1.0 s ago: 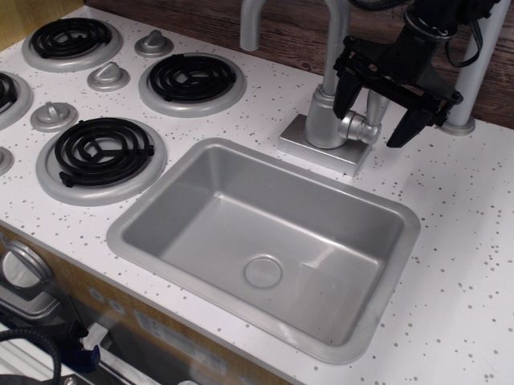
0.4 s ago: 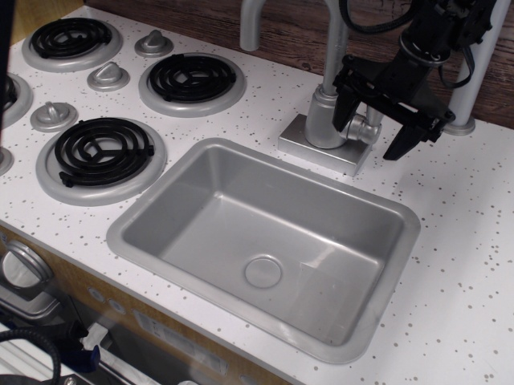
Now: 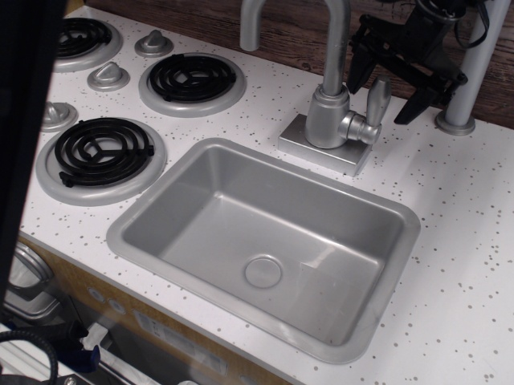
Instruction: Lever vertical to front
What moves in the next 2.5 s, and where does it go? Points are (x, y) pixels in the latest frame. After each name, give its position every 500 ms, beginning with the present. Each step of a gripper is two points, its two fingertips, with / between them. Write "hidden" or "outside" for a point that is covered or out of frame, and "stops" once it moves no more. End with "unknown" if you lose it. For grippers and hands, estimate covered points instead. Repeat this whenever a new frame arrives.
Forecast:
silver faucet lever: (373, 112) (373, 113) (372, 114) (364, 129) (360, 142) (360, 142)
black robot gripper: (351, 92)/(398, 123) (354, 93)/(394, 121) (345, 119)/(372, 135) (334, 157)/(357, 169) (330, 177)/(353, 188) (318, 171)/(355, 187)

